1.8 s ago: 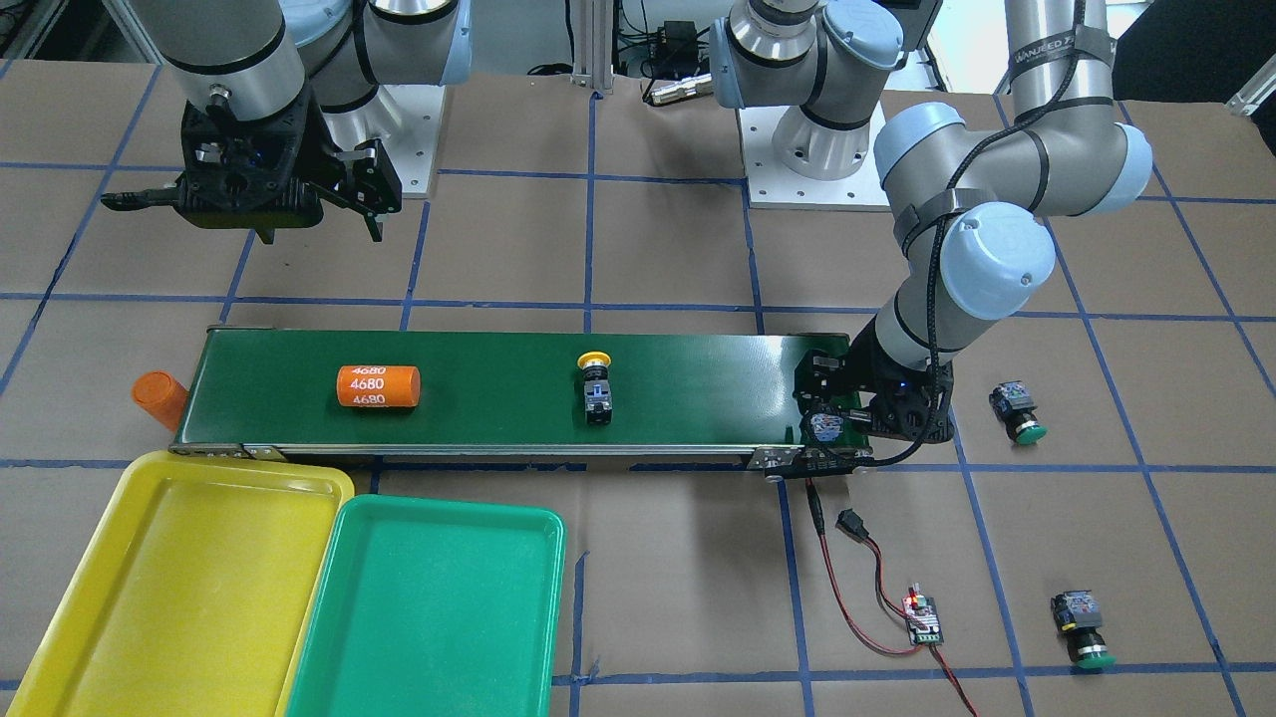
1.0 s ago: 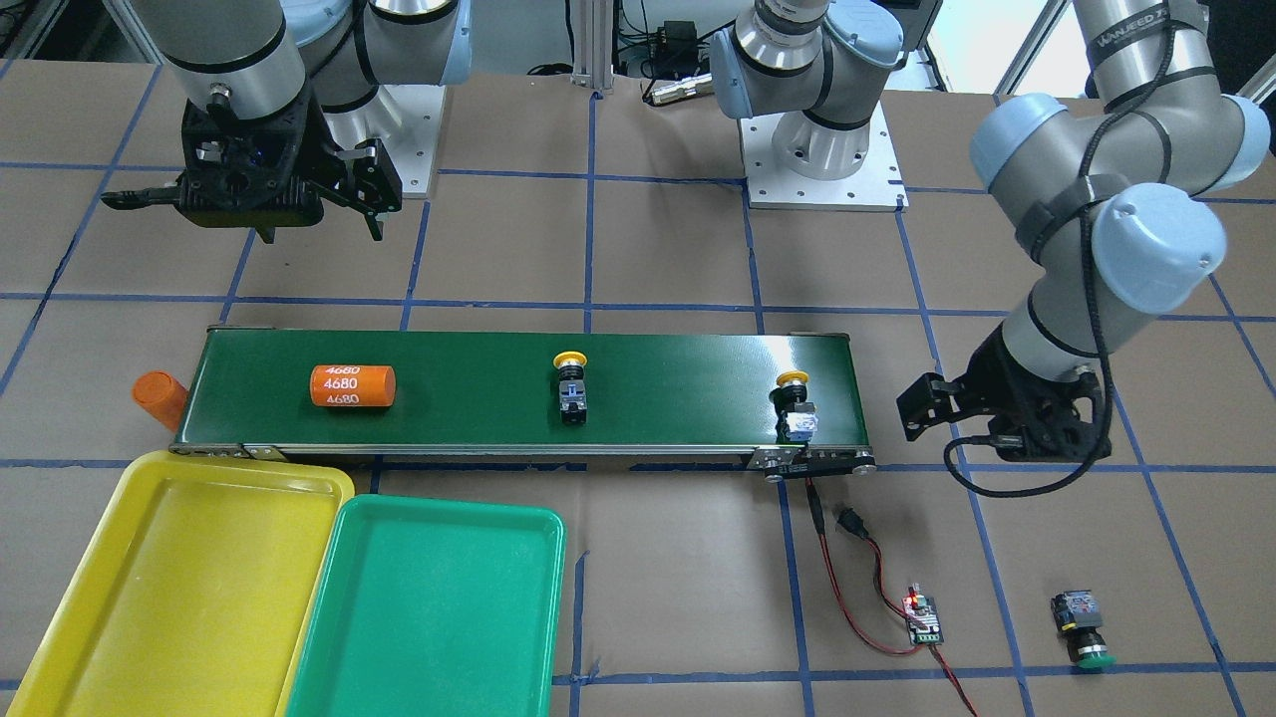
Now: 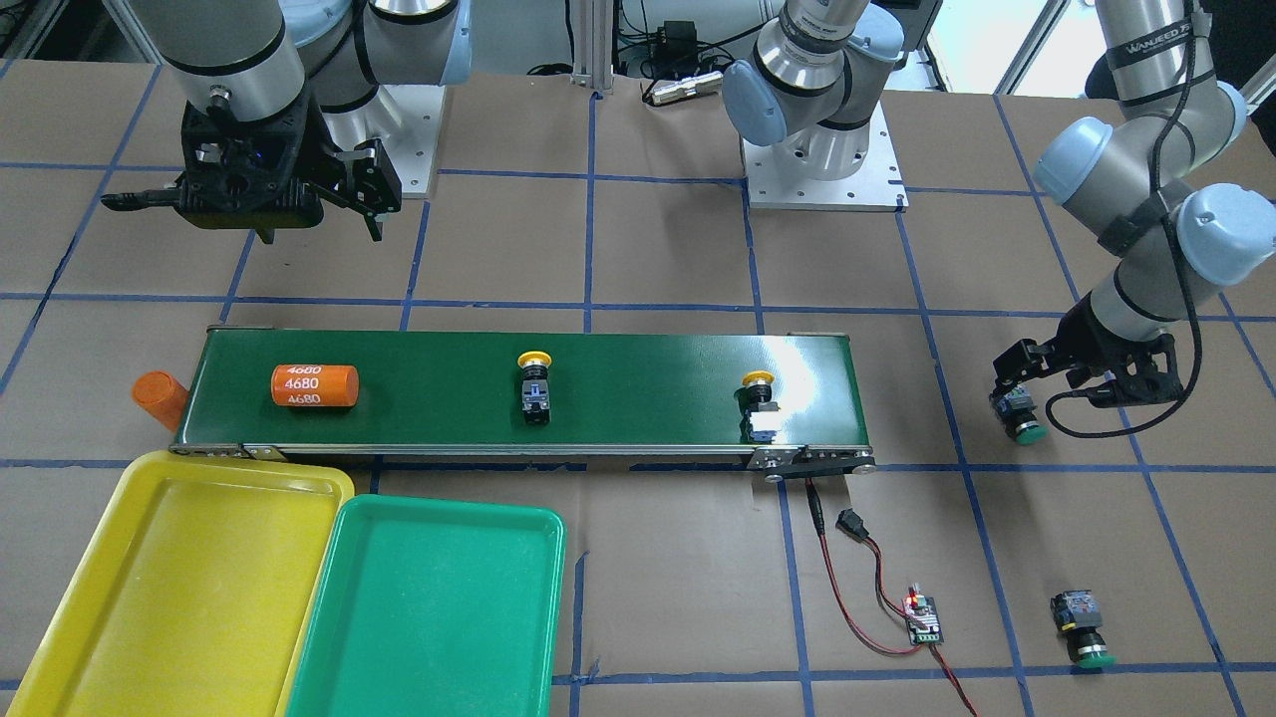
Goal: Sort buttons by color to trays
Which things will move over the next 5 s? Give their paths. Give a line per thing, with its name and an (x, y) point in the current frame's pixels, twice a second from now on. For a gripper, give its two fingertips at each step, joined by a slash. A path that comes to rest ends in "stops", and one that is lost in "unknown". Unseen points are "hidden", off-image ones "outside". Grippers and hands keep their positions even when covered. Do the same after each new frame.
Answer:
orange cylinder marked 4680: (315, 386) (298, 386) (281, 386) (264, 386) (248, 385) (231, 384) (214, 384) (197, 384) hidden hidden hidden
yellow push button: (534, 386) (519, 386) (503, 386) (487, 386) (471, 386) hidden hidden hidden hidden (271, 512) (266, 538)
yellow push button: (760, 406) (744, 406) (728, 406) (713, 406) (698, 406) (682, 406) (665, 405) (649, 404) (632, 404) (615, 404) (599, 404)
green push button: (1017, 412) (1019, 412) (1021, 412) (1023, 412) (1041, 409) (1001, 409) (950, 411) (899, 412) (868, 404) (837, 396) (816, 395)
robot's left gripper: (1065, 384)/(1000, 389) (1054, 389)/(992, 391) (1045, 400)/(985, 401) (1029, 412)/(998, 412) (1048, 412)/(1016, 411) (1013, 411)/(977, 405) (942, 415)/(906, 408) (914, 413)/(879, 408) (899, 415)/(865, 416) (846, 393)/(817, 407) (820, 396)/(804, 421)
robot's right gripper: (374, 234)/(276, 237) (376, 249)/(278, 252) (399, 287)/(305, 292) (419, 336)/(330, 341) (470, 361)/(388, 367) (497, 371)/(419, 383) (485, 382)/(412, 396) (456, 400)/(426, 406) (440, 433)/(410, 438) (334, 517)/(302, 522) (255, 581)/(218, 590)

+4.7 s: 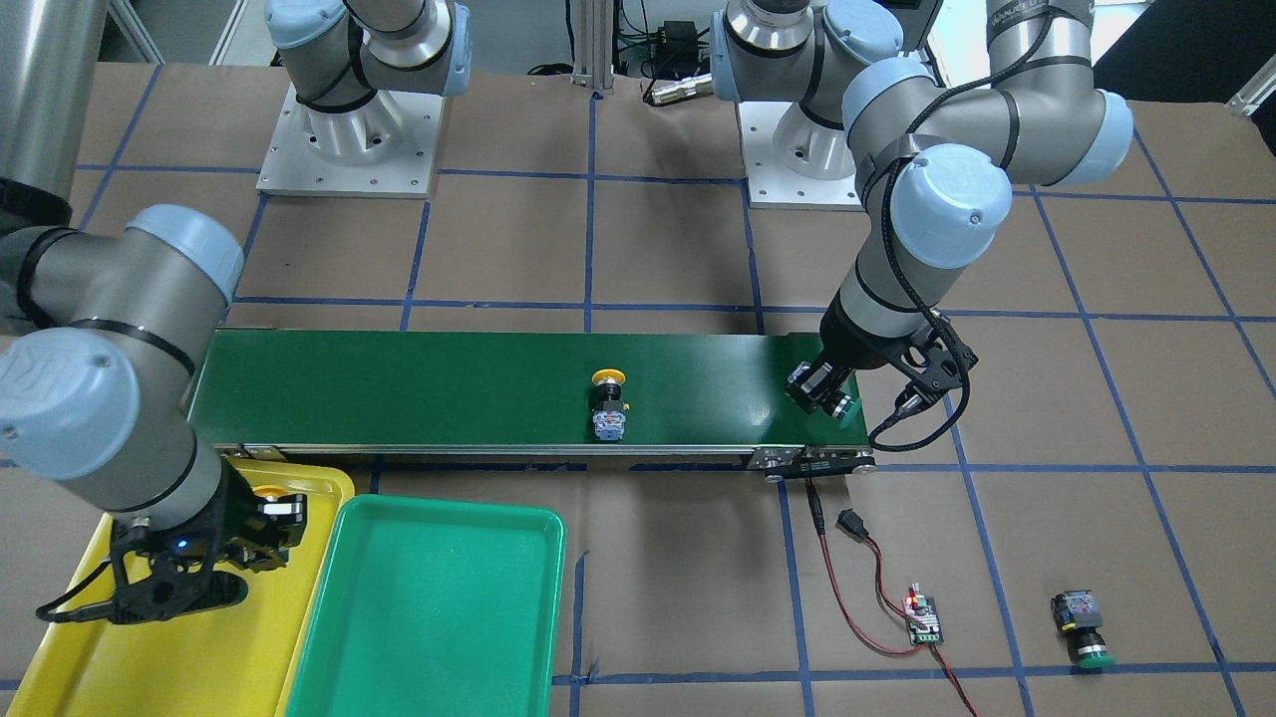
yellow push button: (271, 512) (262, 558) (254, 604) (249, 627) stops
yellow push button: (608, 404) (591, 404) (575, 404) (558, 404) (541, 404) (524, 404) (506, 404) (488, 404) (475, 404) (461, 404) (447, 404)
green push button: (823, 392) (811, 398) (798, 404) (784, 407) (769, 409) (754, 410) (736, 410) (719, 410) (706, 410) (690, 410) (672, 409)
robot's left gripper: (829, 387)/(806, 407) (816, 405)/(803, 430) (809, 392)/(797, 418) (833, 377)/(804, 428) (960, 388)/(907, 428) (1065, 424)/(995, 446) (1121, 477)/(1043, 488) (1131, 543)/(1050, 541) (1143, 593)/(1064, 586) (1138, 614)/(1060, 605) (1111, 619)/(1039, 610)
robot's right gripper: (287, 551)/(253, 558) (259, 581)/(199, 596) (283, 541)/(191, 564) (343, 451)/(257, 468) (424, 381)/(344, 391) (440, 370)/(362, 377) (436, 356)/(356, 364) (440, 352)/(361, 359) (448, 366)/(370, 374) (457, 388)/(380, 397) (467, 396)/(391, 405)

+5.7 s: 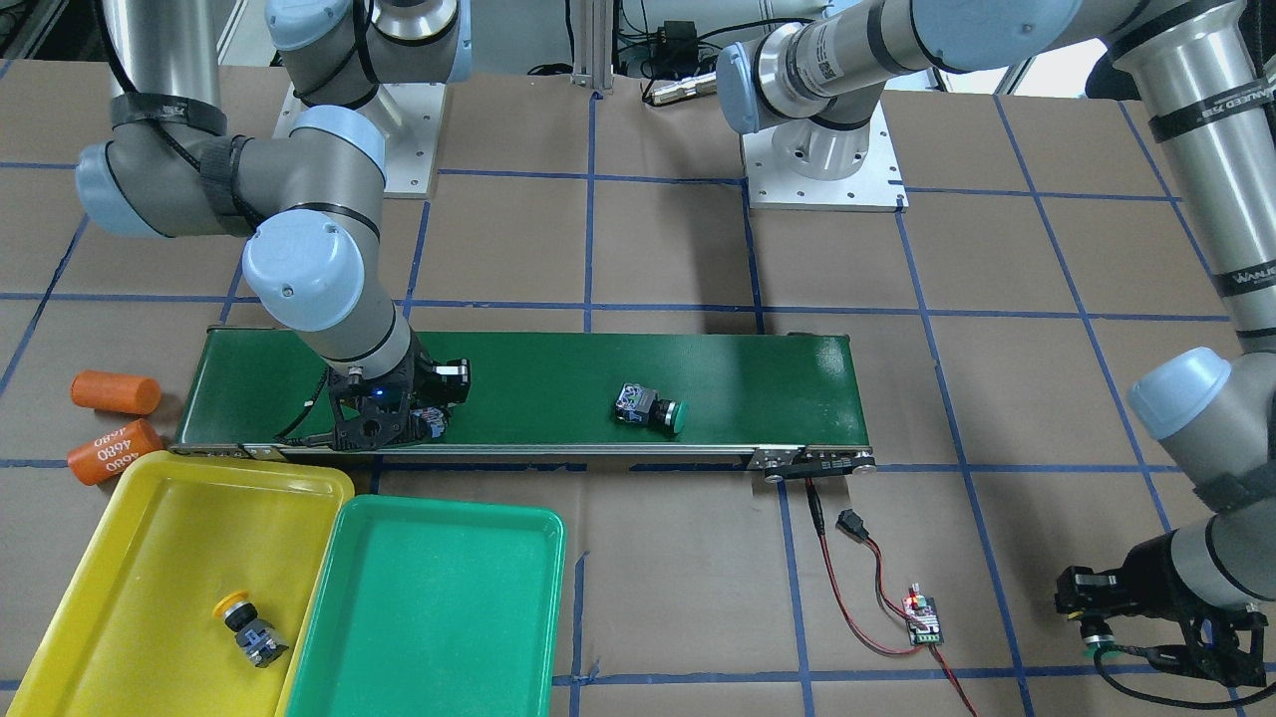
yellow push button: (427, 404) (334, 478) (242, 551) (204, 582) (185, 597) stops
green push button: (648, 408) (632, 408) (616, 408) (600, 408) (584, 408) (564, 408) (544, 408) (525, 408) (507, 408) (489, 408) (471, 408)
green push button: (1091, 617) (1028, 527) (965, 436) (908, 410) (857, 402) (842, 396) (828, 394) (814, 393) (799, 392) (782, 391) (765, 390)
robot's left gripper: (1092, 610)/(1059, 606) (1079, 534)/(1043, 527) (975, 432)/(941, 425) (900, 399)/(866, 391) (868, 396)/(835, 388) (851, 389)/(820, 381) (843, 381)/(813, 373) (870, 385)/(802, 369) (907, 352)/(829, 334) (950, 322)/(862, 302) (976, 261)/(882, 244)
robot's right gripper: (454, 406)/(407, 413) (422, 457)/(385, 463) (283, 551)/(243, 560) (210, 581)/(170, 591) (223, 563)/(137, 588) (287, 492)/(202, 522) (397, 387)/(319, 416) (450, 335)/(380, 372) (457, 315)/(408, 372) (451, 335)/(419, 399) (454, 362)/(425, 423)

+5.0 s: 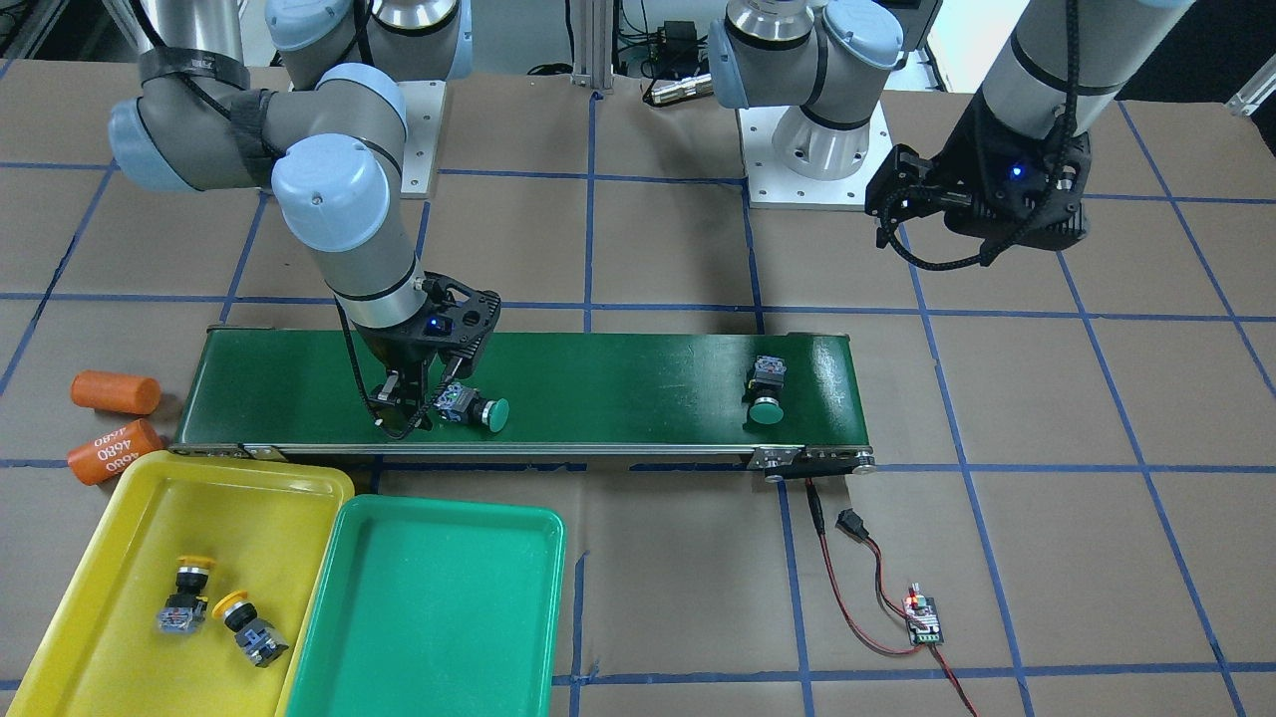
green push button: (471, 408) (461, 418) (450, 428) (426, 458) (363, 549) (381, 574) stops
green push button: (766, 390) (748, 390) (731, 390) (714, 390) (697, 390) (686, 390) (667, 390) (649, 389) (631, 388) (614, 388) (597, 388)
robot's left gripper: (976, 261)/(882, 245) (974, 267)/(881, 255) (941, 264)/(849, 259) stops
robot's right gripper: (454, 362)/(425, 423) (455, 368)/(435, 416) (452, 382)/(440, 410) (428, 440)/(412, 470) (360, 520)/(338, 553) (356, 499)/(303, 572) (360, 449)/(299, 518) (373, 384)/(303, 440) (389, 350)/(311, 378) (394, 354)/(315, 362) (387, 365)/(306, 370)

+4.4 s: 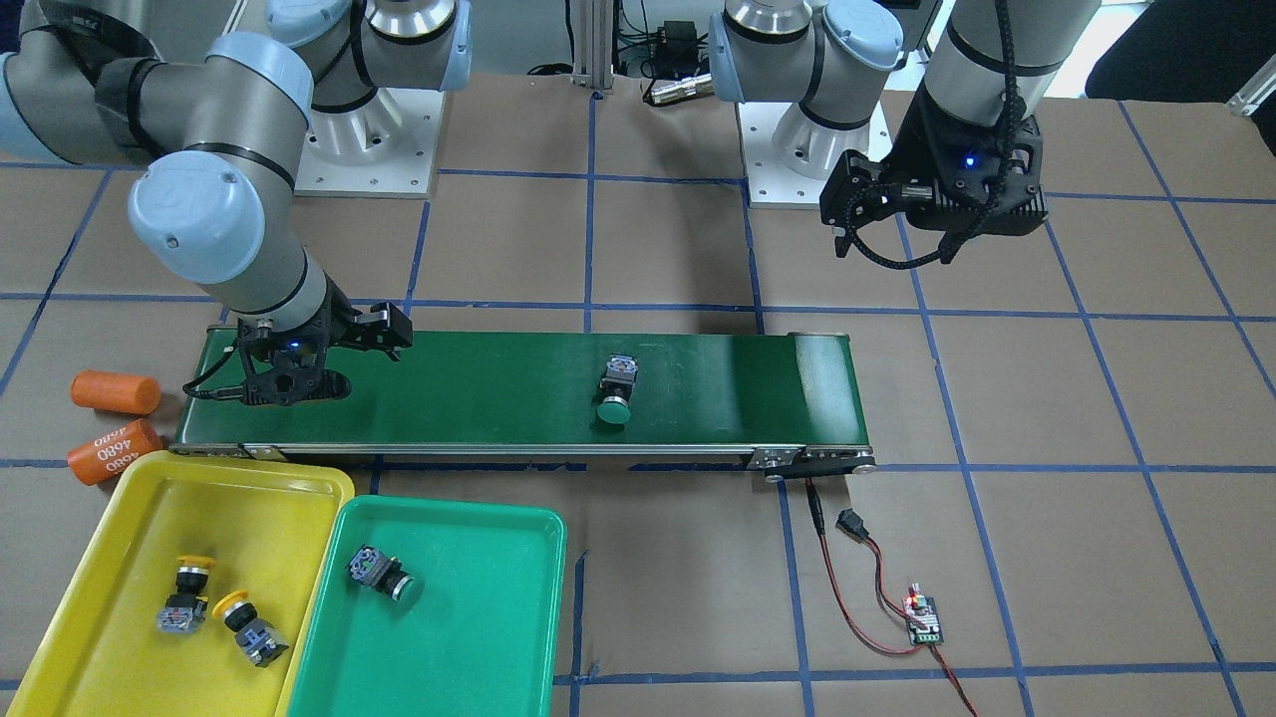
green push button: (616, 388) (599, 388) (583, 388) (566, 388) (551, 388) (538, 388) (521, 388) (503, 388) (484, 388) (466, 388) (450, 389)
robot's left gripper: (936, 259)/(842, 253) (937, 262)/(843, 256) (941, 268)/(847, 263) (941, 272)/(847, 267) (942, 271)/(848, 266) (944, 283)/(850, 278) (942, 296)/(849, 292) (942, 307)/(849, 303) (948, 315)/(855, 312) (949, 319)/(857, 316) (952, 328)/(860, 325)
robot's right gripper: (394, 353)/(315, 362) (388, 364)/(307, 370) (387, 373)/(303, 379) (392, 374)/(309, 381) (395, 372)/(313, 379) (398, 371)/(317, 378) (403, 368)/(324, 375) (403, 371)/(326, 378) (405, 370)/(327, 376) (421, 367)/(344, 371) (448, 362)/(372, 364)

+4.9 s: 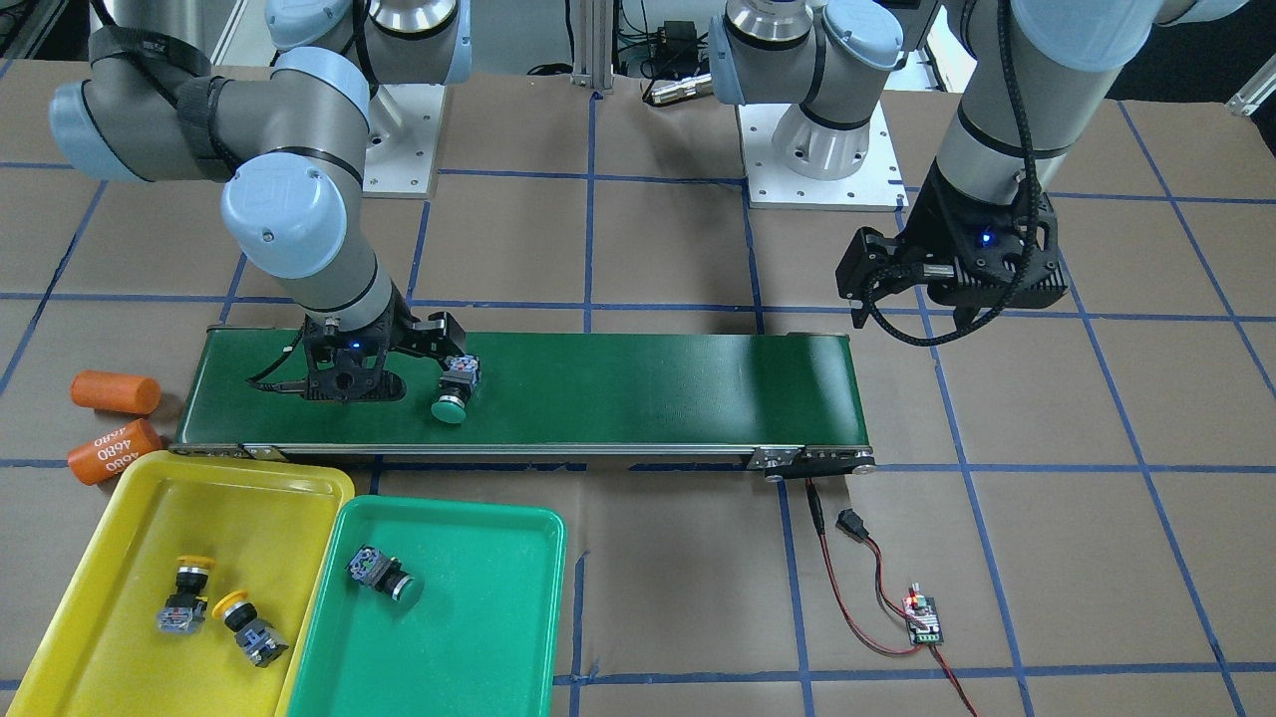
green push button: (455, 388) (440, 389) (425, 390) (410, 390) hidden hidden (359, 613) (373, 637) (396, 675) stops
robot's right gripper: (445, 362)/(369, 365) (450, 362)/(375, 364) (453, 362)/(379, 363) (444, 372)/(396, 372) (430, 392)/(397, 393) (378, 480)/(340, 480) (351, 542)/(308, 542) (373, 544)/(277, 545) (368, 476)/(265, 477) (357, 342)/(247, 342) (363, 309)/(255, 313)

